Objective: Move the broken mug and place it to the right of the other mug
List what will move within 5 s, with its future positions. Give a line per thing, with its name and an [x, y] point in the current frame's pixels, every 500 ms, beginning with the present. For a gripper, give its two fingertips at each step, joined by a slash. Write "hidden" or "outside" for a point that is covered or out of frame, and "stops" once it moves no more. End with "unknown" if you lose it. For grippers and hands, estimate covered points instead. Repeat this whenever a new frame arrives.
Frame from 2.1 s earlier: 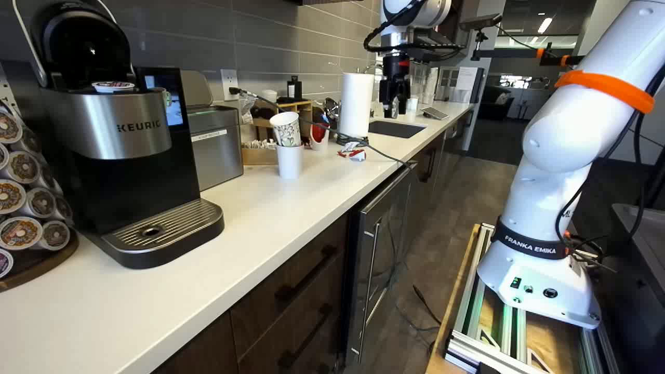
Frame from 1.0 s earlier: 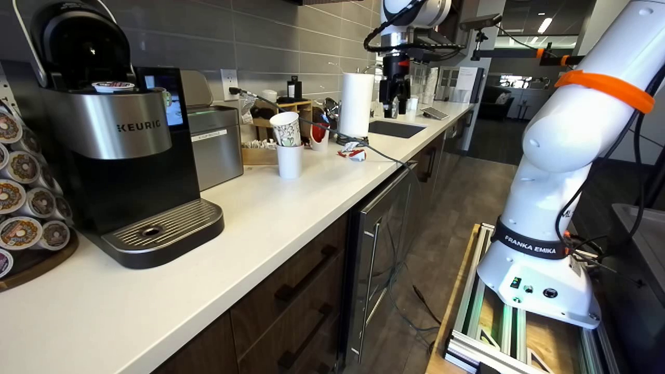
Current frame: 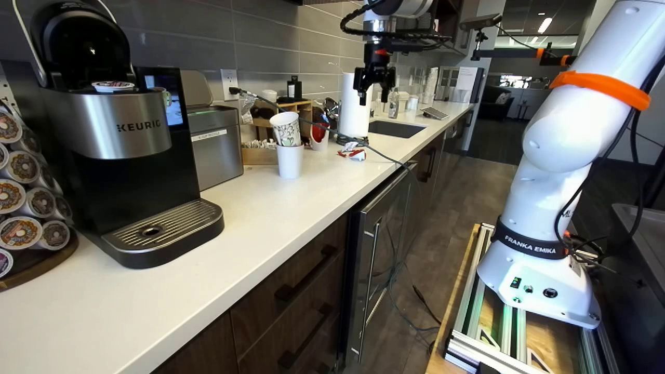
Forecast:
gripper: [383, 103]/[364, 106] [370, 99]/[349, 102] [371, 99]/[349, 102] [375, 93]/[359, 96] [385, 83]/[376, 86] [382, 80]/[373, 83] [367, 73]/[358, 77] [349, 85]/[340, 88] [341, 101]/[335, 102] [340, 102]/[331, 103] [337, 115]/[324, 116]

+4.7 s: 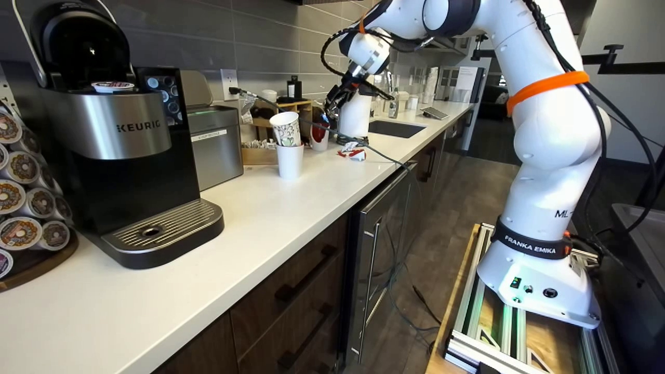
broken white mug with red interior: [319, 136] [319, 136] [319, 136] [319, 136] [319, 136] [318, 136] [319, 132] [321, 123] [322, 110] [326, 105] [329, 114]
gripper: [338, 108]/[327, 108] [337, 116]/[324, 117] [336, 117]/[324, 117] [331, 119]/[321, 120] [329, 124]/[321, 126] [326, 129]/[323, 129] [327, 127]/[325, 128] [329, 111]/[327, 111] [328, 98]/[327, 99] [331, 93]/[330, 94] [332, 103]/[331, 104]

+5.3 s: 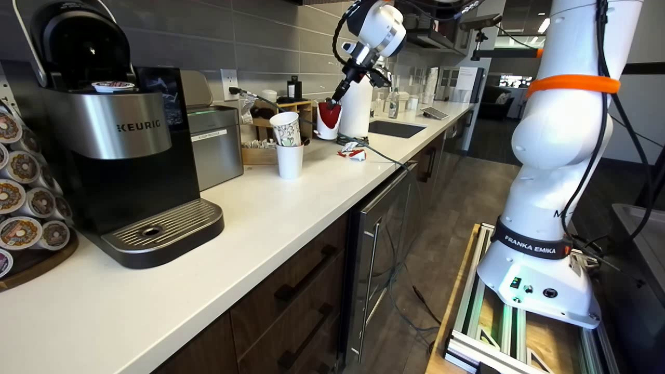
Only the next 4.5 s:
broken white mug with red interior: [328, 121] [324, 129] [320, 136] [315, 140] [311, 143] [310, 146] [308, 146] stops
gripper: [330, 109]/[330, 110] [324, 119]/[324, 119] [320, 126]/[320, 127] [314, 129]/[314, 130] [310, 132]/[310, 132] [310, 134]/[310, 134] [309, 135]/[309, 135] stops

